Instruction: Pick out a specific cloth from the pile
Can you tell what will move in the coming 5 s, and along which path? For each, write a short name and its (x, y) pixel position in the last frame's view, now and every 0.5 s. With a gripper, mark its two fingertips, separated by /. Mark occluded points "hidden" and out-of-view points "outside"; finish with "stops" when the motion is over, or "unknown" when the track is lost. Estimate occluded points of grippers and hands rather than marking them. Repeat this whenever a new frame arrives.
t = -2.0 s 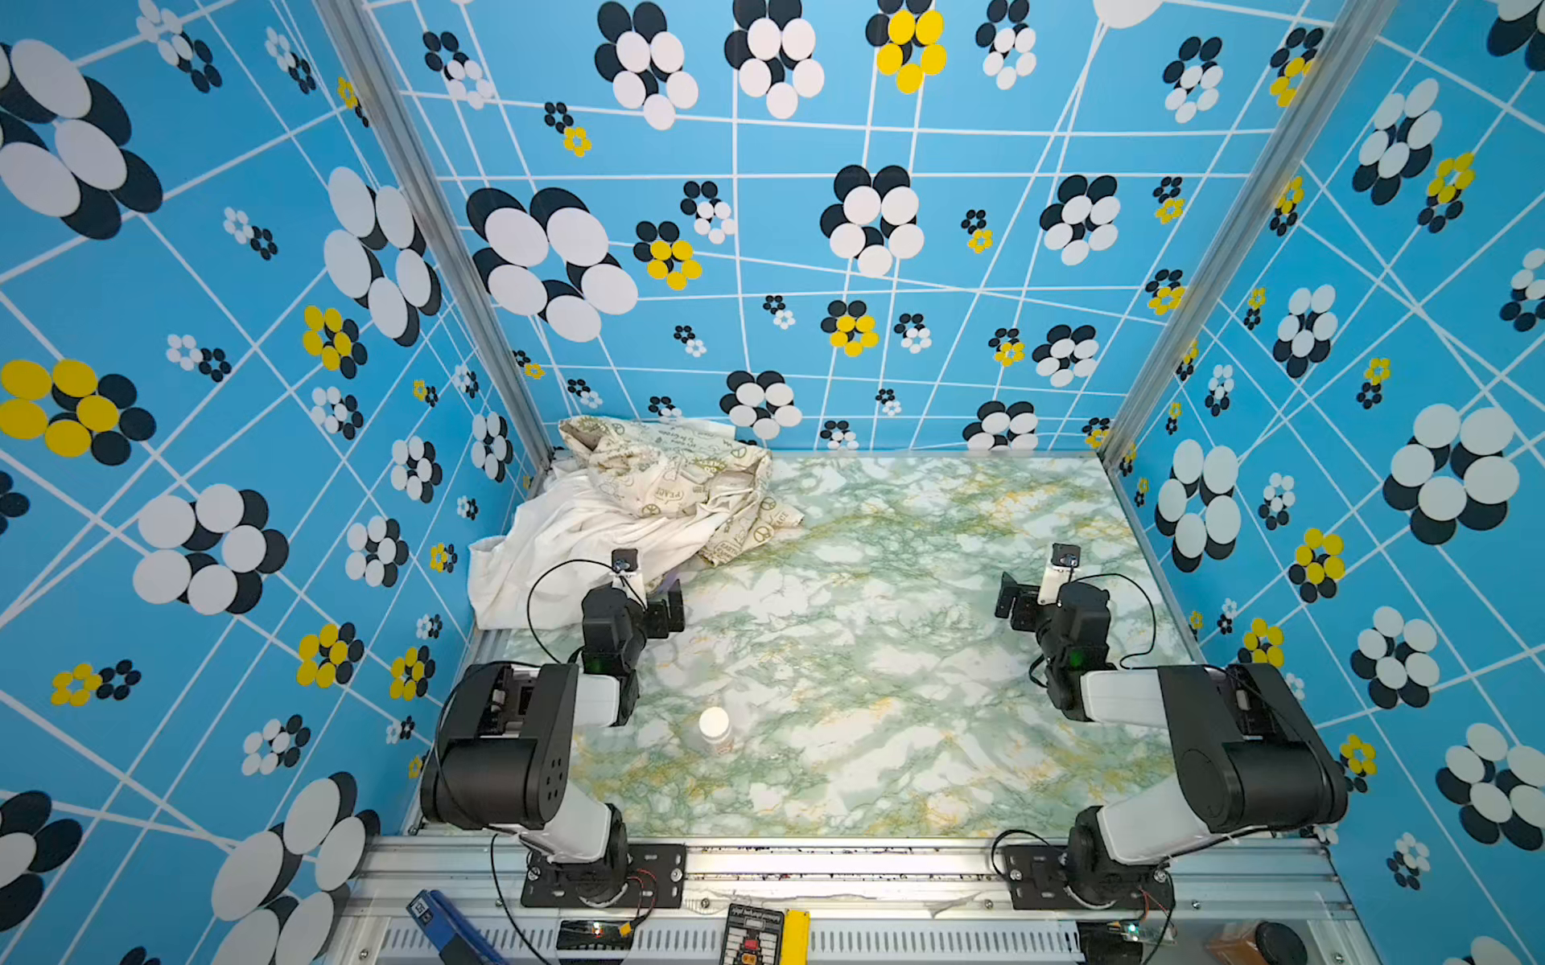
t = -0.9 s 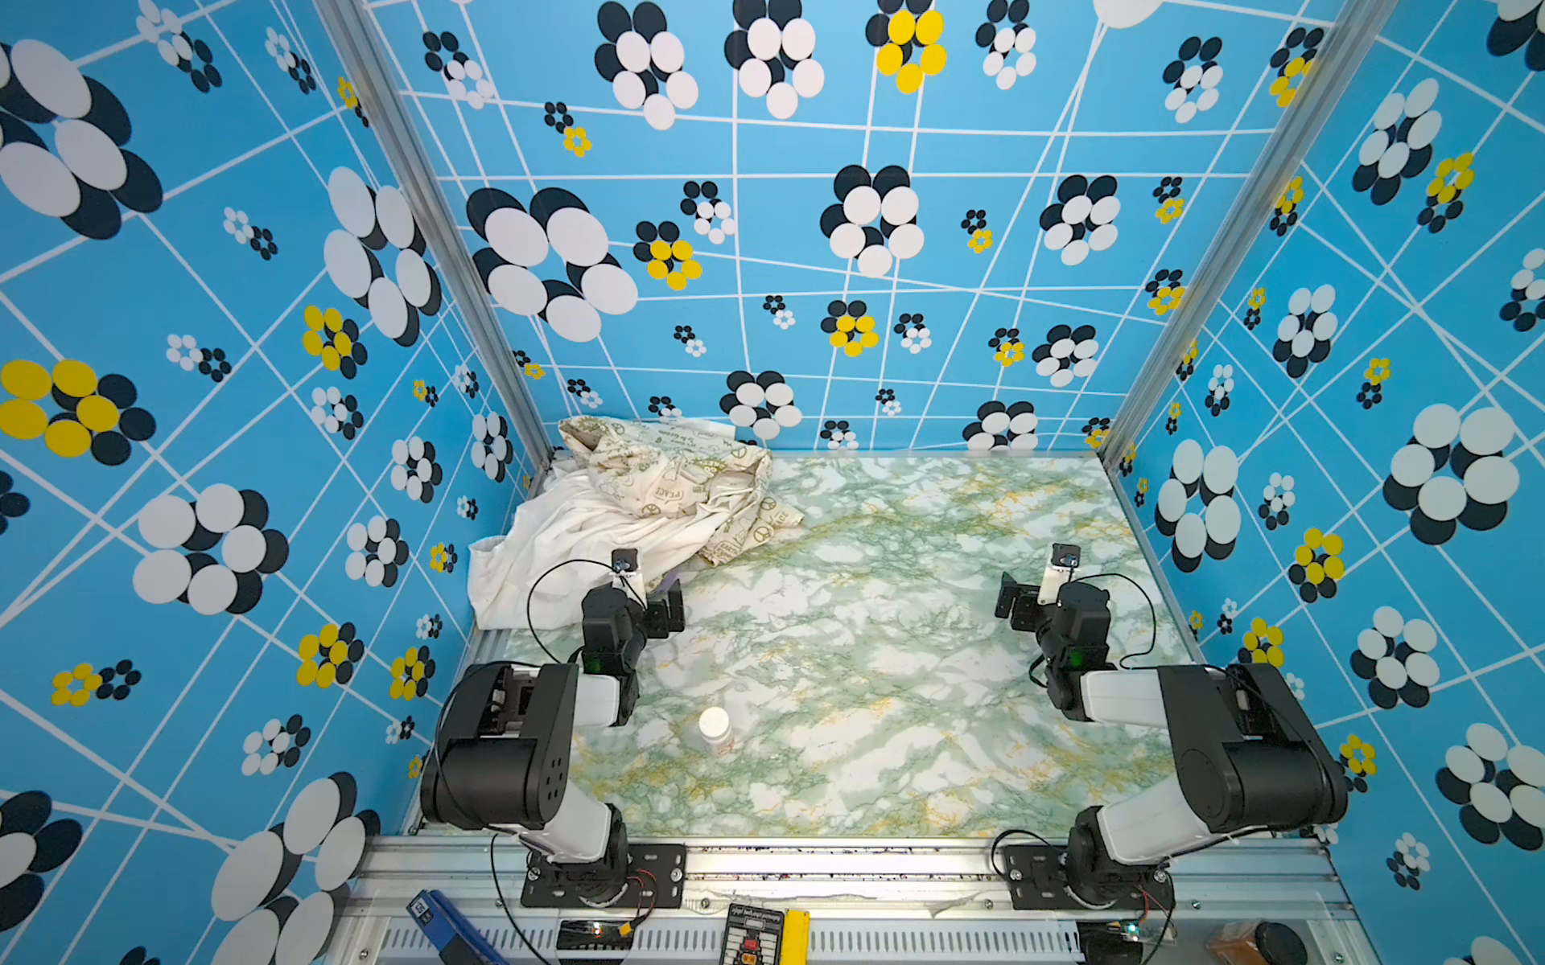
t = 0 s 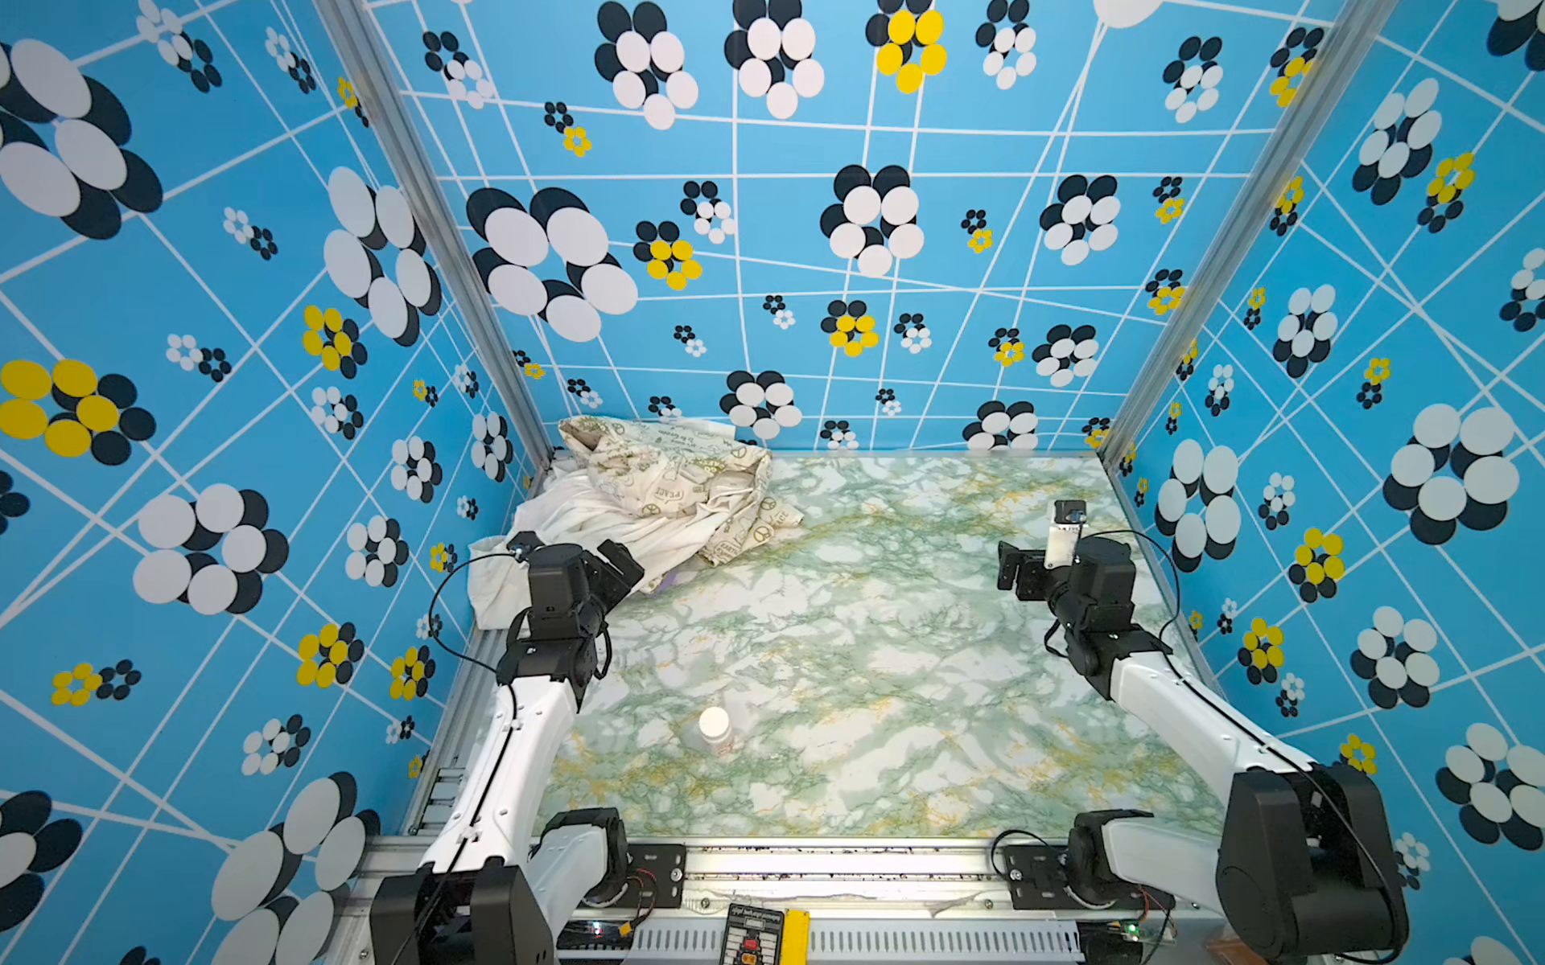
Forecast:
robot's left gripper: (580, 591)/(624, 549) (629, 634)/(638, 599) (654, 609)/(655, 592) (659, 572)/(659, 569) (647, 525)/(647, 524) (652, 553)/(653, 548) (638, 579)/(648, 554) (642, 599)/(651, 575) (648, 595)/(654, 581) (651, 578)/(652, 577) (641, 541)/(642, 539)
robot's right gripper: (1001, 545)/(1062, 544) (958, 554)/(1014, 545) stops

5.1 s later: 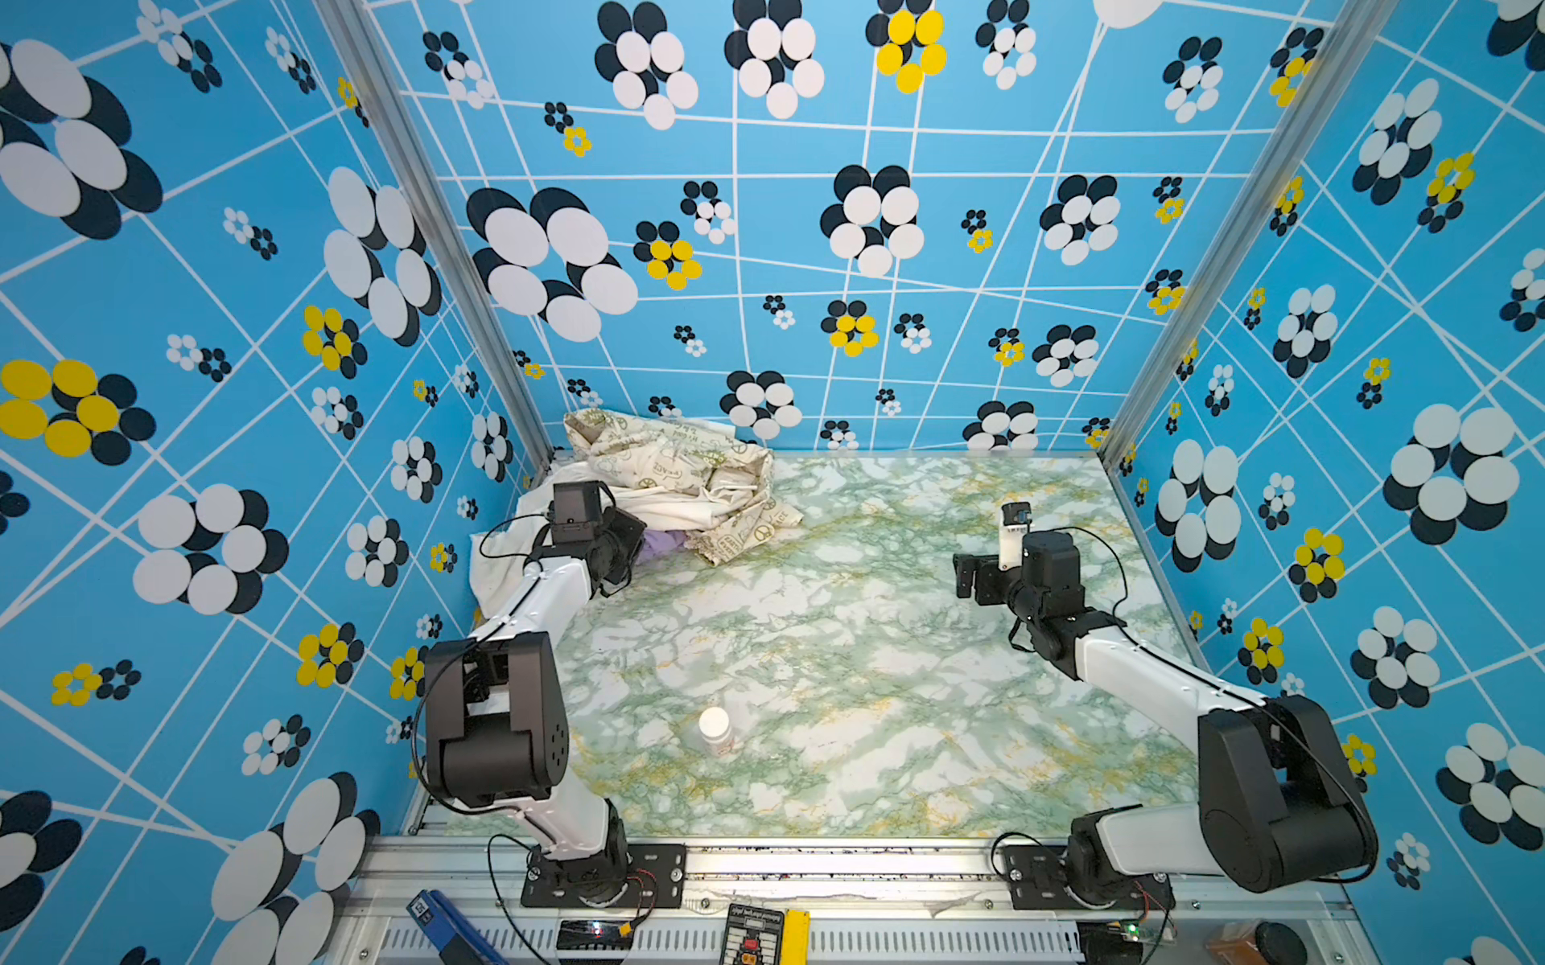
purple cloth: (647, 545) (640, 528) (628, 533) (634, 552) (659, 555) (702, 568) (729, 585) stops
robot's left gripper: (640, 536)/(641, 535) (629, 503)/(630, 501) (620, 471)/(622, 469) (617, 438)/(618, 437) (654, 416)/(656, 416) (756, 474)/(758, 474) (753, 500)/(797, 501) (682, 544)/(718, 526) (697, 574)/(723, 553) (701, 591)/(725, 571) (714, 575)/(721, 568)
robot's right gripper: (956, 558)/(1012, 554) (956, 557)/(1012, 555) (955, 556)/(1012, 553) (956, 559)/(1013, 556) (956, 562)/(1013, 559) (956, 562)/(1013, 559) (955, 563)/(1012, 561) (933, 559)/(989, 554) (914, 556)/(968, 549) stops

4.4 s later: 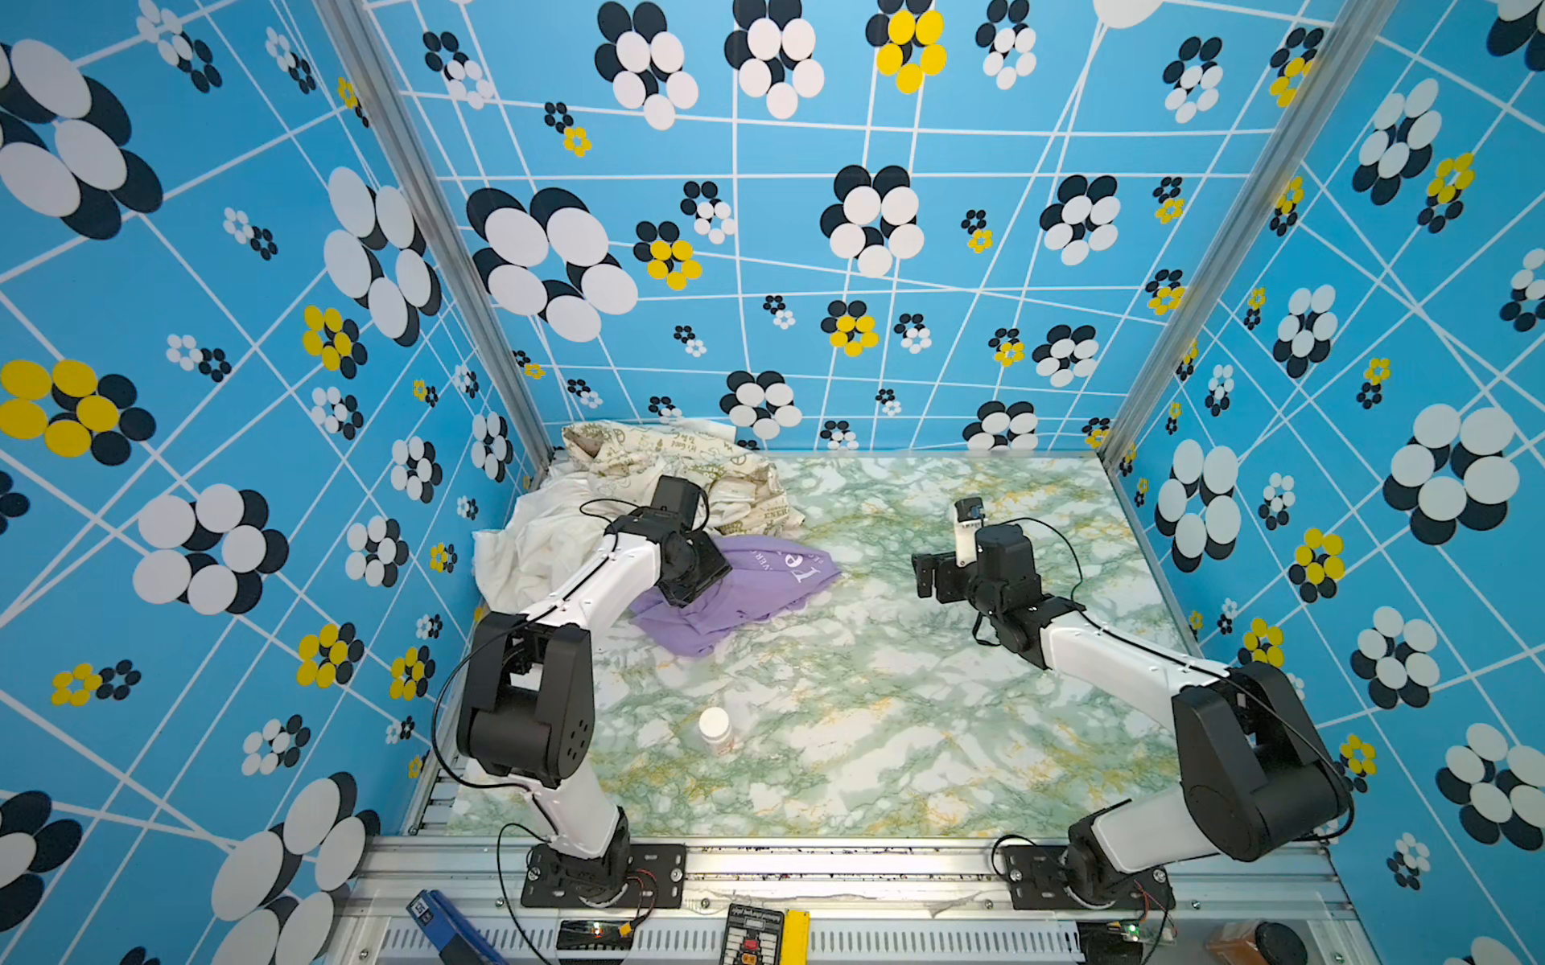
purple cloth: (727, 589) (727, 589) (727, 589) (732, 577) (738, 568) (747, 567) (750, 567) (752, 566) (754, 564) (758, 561) (773, 555)
robot's left gripper: (701, 591)/(726, 571) (711, 577)/(723, 566) (721, 548)/(722, 547) (739, 496)/(740, 495) (773, 455)/(774, 455) (802, 460)/(803, 460) (807, 461)/(808, 461) (807, 460)/(808, 460) (790, 457)/(811, 444) (764, 461)/(797, 441) (750, 464)/(788, 441)
robot's right gripper: (914, 558)/(968, 550) (916, 566)/(970, 555) (911, 565)/(965, 552) (898, 541)/(950, 523) (871, 528)/(918, 499) (828, 522)/(867, 484) (794, 508)/(827, 475) (797, 483)/(798, 482) (797, 485)/(799, 484) (802, 472)/(804, 471) (812, 454)/(813, 453)

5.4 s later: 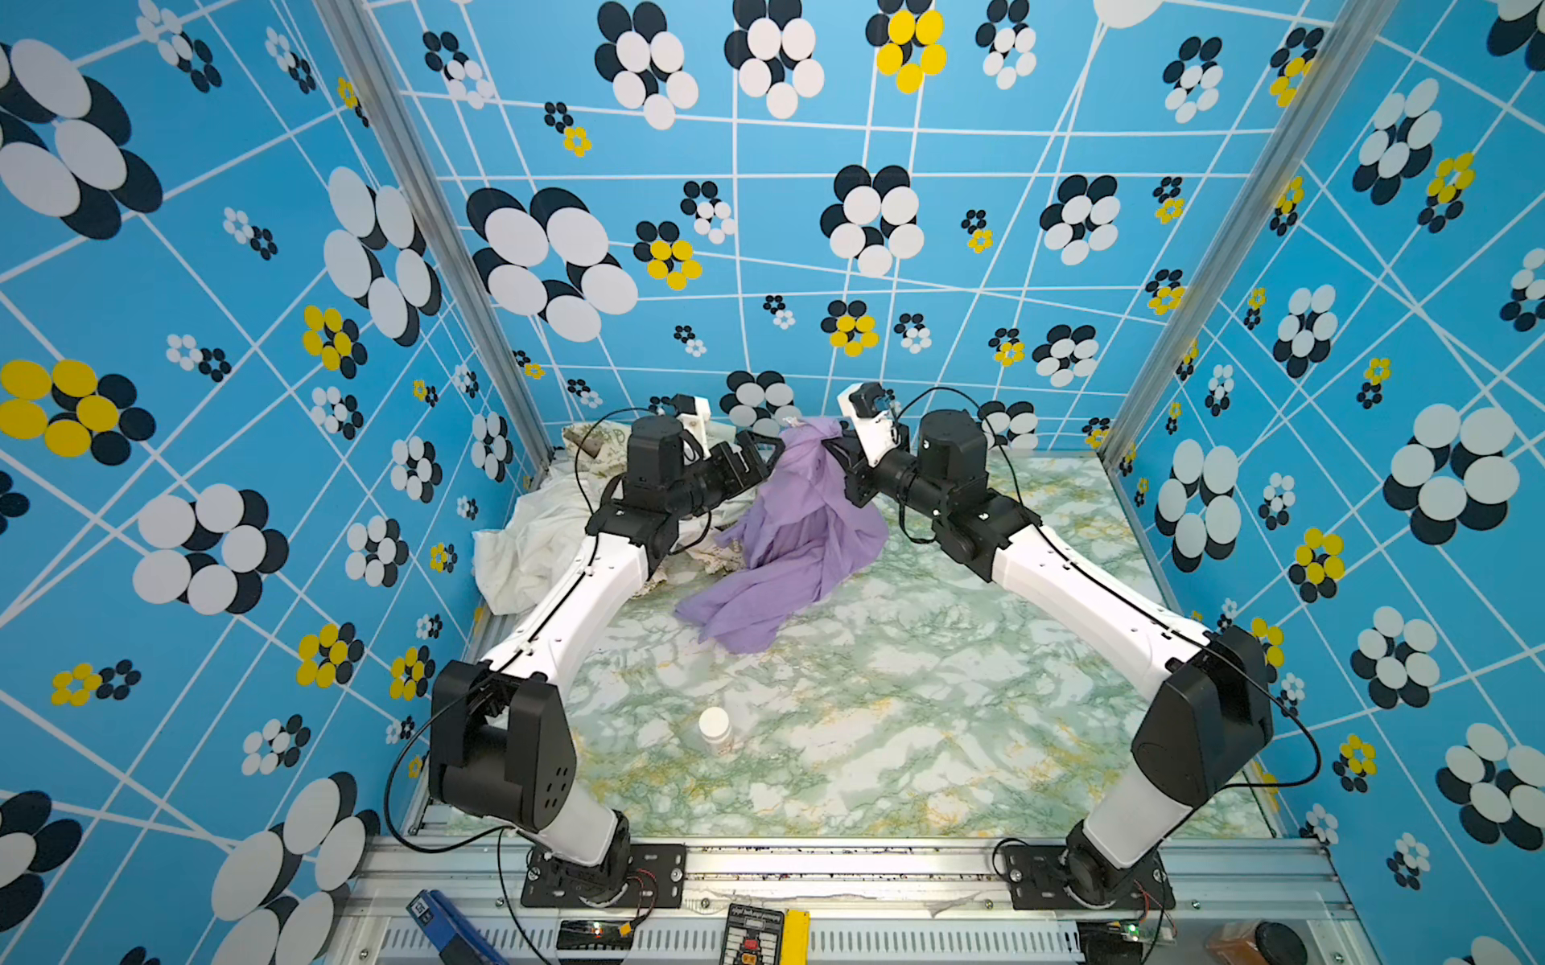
purple cloth: (789, 543) (822, 530) (871, 510) (915, 495) (978, 463) (1026, 437) (1026, 441) (1015, 469) (1008, 487) (1004, 493) (1005, 503)
robot's right gripper: (824, 438)/(826, 436) (859, 413)/(861, 412) (925, 386)/(927, 385) (981, 374)/(983, 373) (1057, 331)/(1060, 330) (1095, 300)/(1098, 300) (1096, 303)/(1099, 303) (1060, 360)/(1063, 360) (1048, 397)/(1050, 397) (1043, 404)/(1046, 404) (1047, 427)/(1049, 427)

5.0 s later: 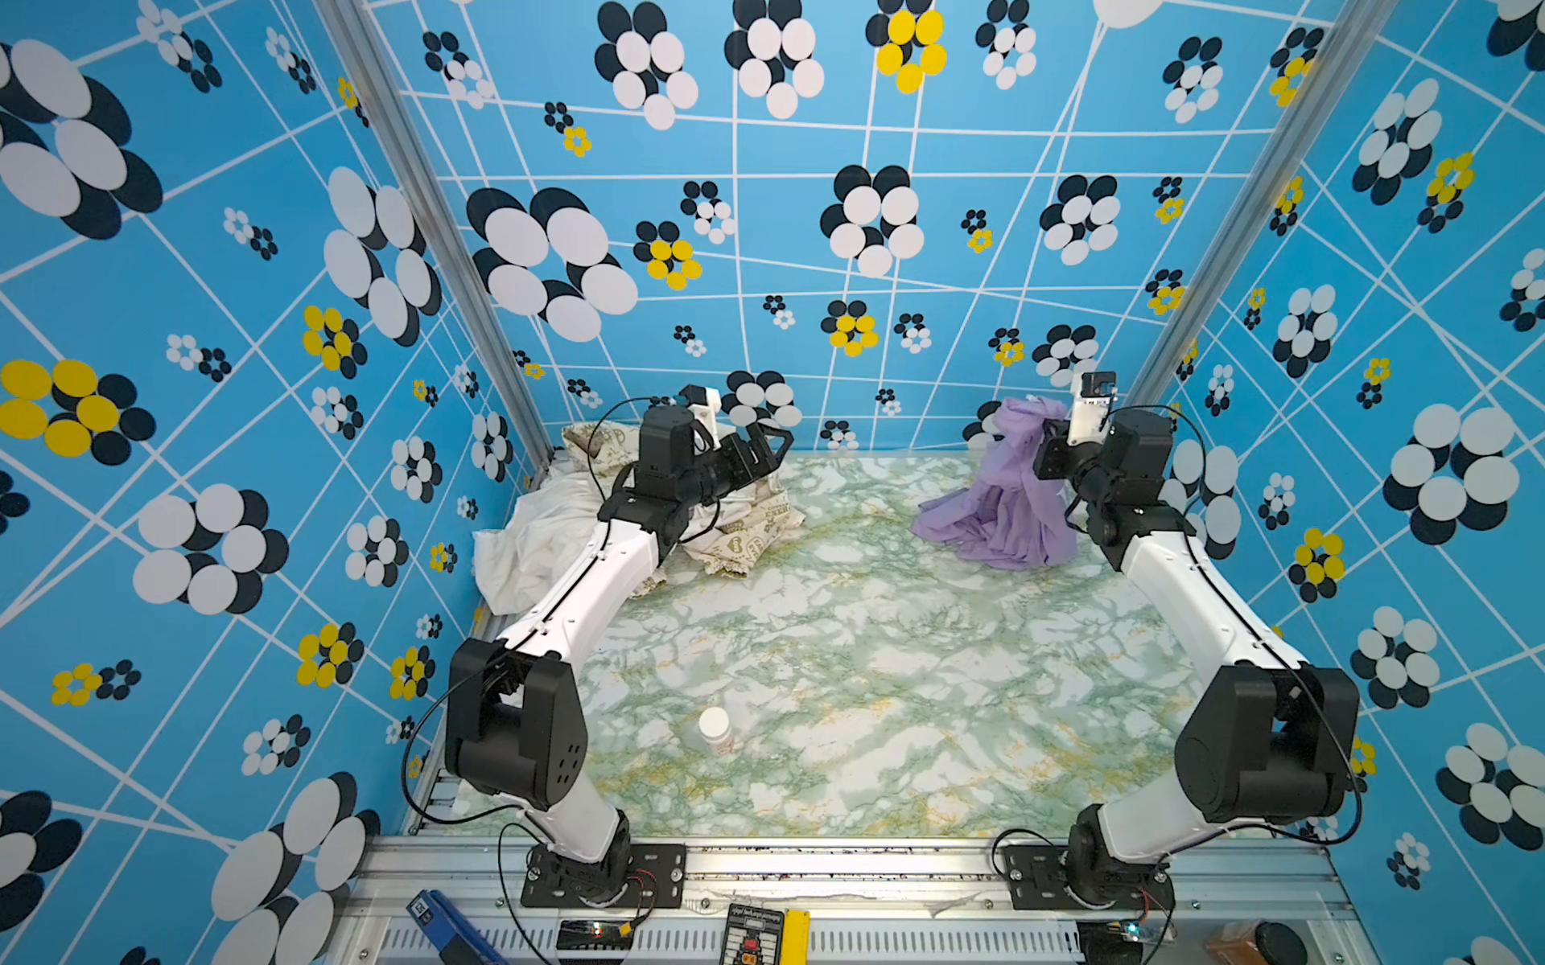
purple cloth: (1004, 502) (1009, 524) (1009, 544) (999, 566) stops
robot's left gripper: (752, 459)/(791, 436) (748, 462)/(786, 439) (749, 463)/(787, 440) (749, 466)/(786, 443) (749, 467)/(786, 443) (748, 466)/(786, 443) (747, 466)/(784, 442) (744, 465)/(782, 441) (702, 481)/(748, 460) (623, 534)/(684, 526) (600, 572)/(661, 564)
robot's right gripper: (1046, 422)/(1049, 422) (1051, 493)/(1054, 493) (1036, 549)/(1059, 550) (1017, 543)/(1079, 544) (1006, 530)/(1064, 535) (988, 555)/(1041, 568) (976, 581)/(1028, 598) (983, 570)/(1035, 587) (1014, 509)/(1071, 523) (1032, 563)/(1095, 575) (1022, 569)/(1083, 578)

